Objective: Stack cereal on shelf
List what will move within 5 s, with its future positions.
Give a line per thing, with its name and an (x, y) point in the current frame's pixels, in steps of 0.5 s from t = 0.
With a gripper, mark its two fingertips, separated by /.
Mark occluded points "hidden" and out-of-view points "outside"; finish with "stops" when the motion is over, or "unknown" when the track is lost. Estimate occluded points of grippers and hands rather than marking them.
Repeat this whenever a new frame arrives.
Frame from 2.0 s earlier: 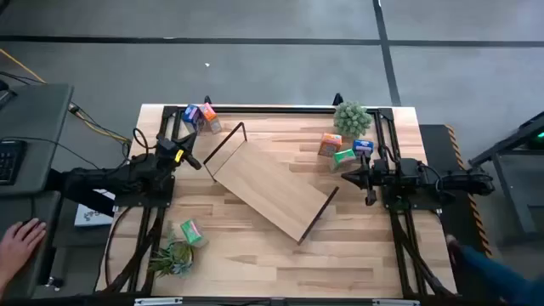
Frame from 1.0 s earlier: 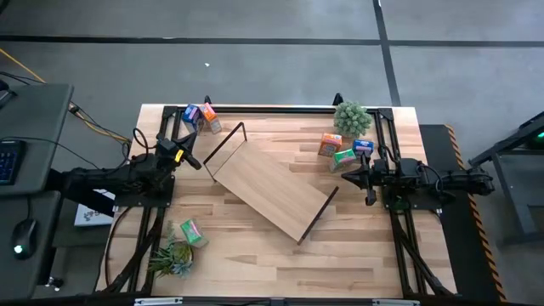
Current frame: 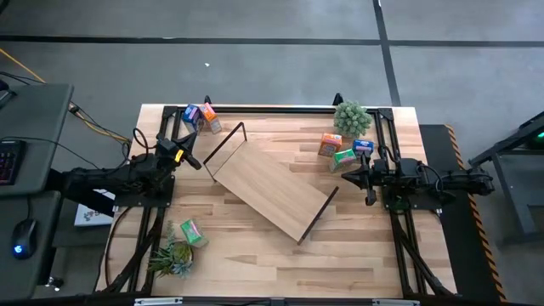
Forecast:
robot's right gripper: (341, 176)/(341, 176) (341, 176)/(341, 176) (341, 176)/(341, 176) (341, 176)/(341, 176) (341, 176)/(341, 176) (341, 176)/(341, 176) (341, 176)/(341, 176) (341, 176)/(341, 176) (341, 176)/(341, 176) (341, 176)/(341, 176) (395, 125)/(395, 125)

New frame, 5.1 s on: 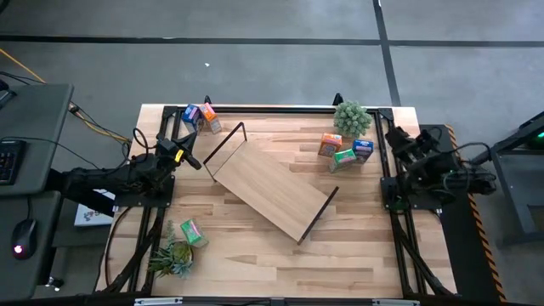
green cereal box: (343, 160) (343, 160) (343, 160) (343, 160) (343, 160) (342, 160) (328, 160) (309, 161) hidden hidden hidden
robot's right gripper: (387, 126)/(387, 126) (346, 140)/(348, 136) (344, 167)/(345, 150) (343, 166)/(339, 150) (344, 166)/(339, 151) (341, 165)/(338, 154) (336, 159)/(335, 153) (315, 183)/(311, 175) (314, 195)/(309, 188) (313, 197)/(308, 191) (313, 200)/(306, 191)

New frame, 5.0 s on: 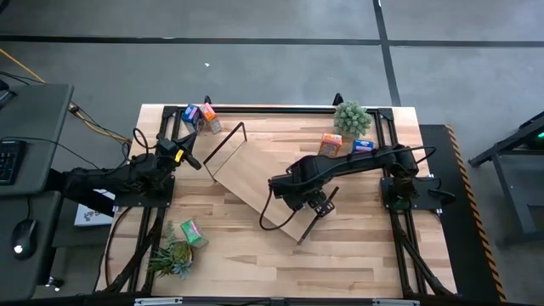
robot's left gripper: (196, 134)/(196, 134) (196, 134)/(196, 134) (196, 134)/(196, 134) (196, 134)/(196, 134) (196, 134)/(196, 134) (196, 134)/(196, 134) (202, 138)/(202, 138) (179, 127)/(177, 128) (205, 126)/(197, 142) (224, 187)/(213, 208) (201, 229)/(187, 245)
robot's right gripper: (313, 200)/(306, 191) (315, 203)/(306, 193) (316, 202)/(306, 193) (304, 197)/(295, 187) (314, 169)/(311, 156) (320, 165)/(322, 155) (316, 144)/(317, 138) (317, 140)/(318, 134) (317, 138)/(318, 133) (316, 146)/(316, 139) (315, 153)/(316, 145)

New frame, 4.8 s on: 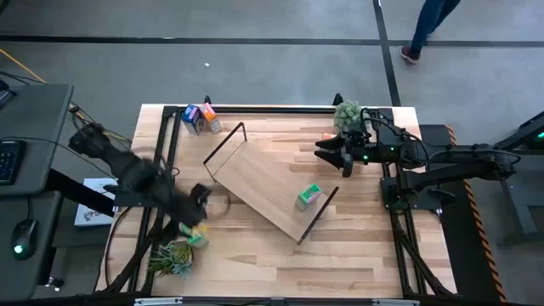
green cereal box: (194, 234) (194, 234) (194, 234) (196, 235) (217, 215) (232, 199) (237, 189) (241, 184) (241, 184) (241, 184) (246, 185)
robot's left gripper: (206, 222)/(192, 239) (195, 225)/(180, 239) (198, 225)/(183, 237) (200, 225)/(190, 234) (209, 217)/(205, 222) (229, 184)/(227, 191) (232, 178)/(231, 185) (232, 178)/(231, 185) (232, 178)/(231, 185) (232, 178)/(231, 185) (237, 179)/(236, 186)
robot's right gripper: (315, 152)/(316, 144) (315, 152)/(316, 145) (315, 151)/(316, 143) (315, 151)/(316, 144) (316, 157)/(317, 150) (324, 194)/(325, 193) (320, 204)/(320, 204) (319, 199)/(319, 199) (318, 199)/(318, 199) (321, 196)/(321, 196) (319, 187)/(319, 187)

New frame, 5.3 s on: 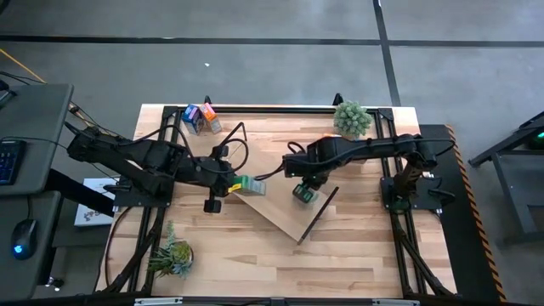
green cereal box: (249, 185) (250, 187) (250, 188) (251, 188) (251, 188) (251, 191) (267, 210) (284, 218) (291, 212) stops
robot's left gripper: (241, 180)/(240, 188) (241, 182)/(240, 189) (241, 182)/(240, 189) (241, 182)/(240, 190) (241, 182)/(240, 190) (241, 182)/(240, 190) (260, 205)/(257, 212) (289, 213)/(285, 219) (292, 206)/(288, 212) (295, 203)/(288, 213) (297, 201)/(290, 212)
robot's right gripper: (311, 183)/(311, 183) (314, 176)/(314, 176) (315, 177)/(315, 177) (315, 182)/(315, 182) (316, 187)/(316, 187) (321, 184)/(321, 184) (337, 164)/(337, 164) (341, 157)/(341, 157) stops

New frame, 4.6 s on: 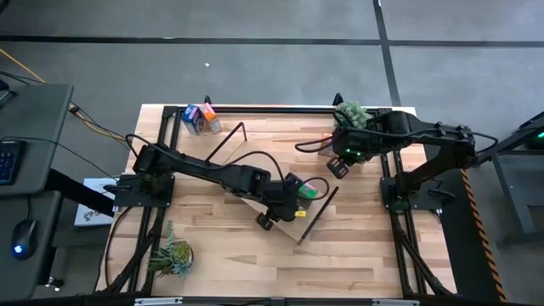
robot's left gripper: (297, 203)/(289, 213) (294, 198)/(286, 209) (269, 195)/(269, 196) (276, 204)/(276, 204) (280, 208)/(280, 208) (280, 209)/(280, 209) (263, 173)/(263, 173) (222, 142)/(222, 142) (214, 151)/(214, 151) (214, 153)/(214, 153) (219, 155)/(219, 155)
robot's right gripper: (339, 155)/(339, 155) (338, 155)/(338, 155) (336, 154)/(336, 154) (335, 153)/(335, 153) (335, 153)/(335, 153) (335, 153)/(335, 153) (334, 148)/(337, 144) (331, 139)/(339, 124) (330, 134)/(337, 120) (329, 143)/(333, 128) (331, 152)/(331, 138)

